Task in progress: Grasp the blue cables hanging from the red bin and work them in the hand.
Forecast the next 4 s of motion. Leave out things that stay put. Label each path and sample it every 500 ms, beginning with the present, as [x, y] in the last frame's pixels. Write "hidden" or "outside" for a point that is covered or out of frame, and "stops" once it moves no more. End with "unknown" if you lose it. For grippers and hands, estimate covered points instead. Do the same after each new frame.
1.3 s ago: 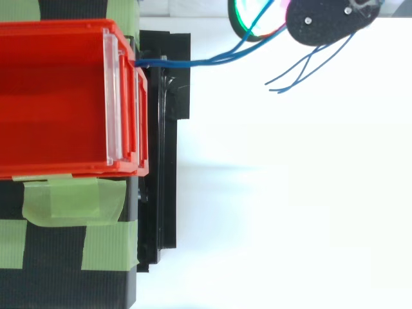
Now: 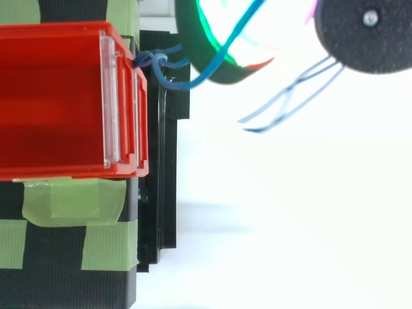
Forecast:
blue cables: [237, 63] [245, 88] [252, 112] [258, 118] [260, 122] stops
robot's hand: outside [327, 89] [340, 95] [360, 108] [354, 108] [342, 116] stops

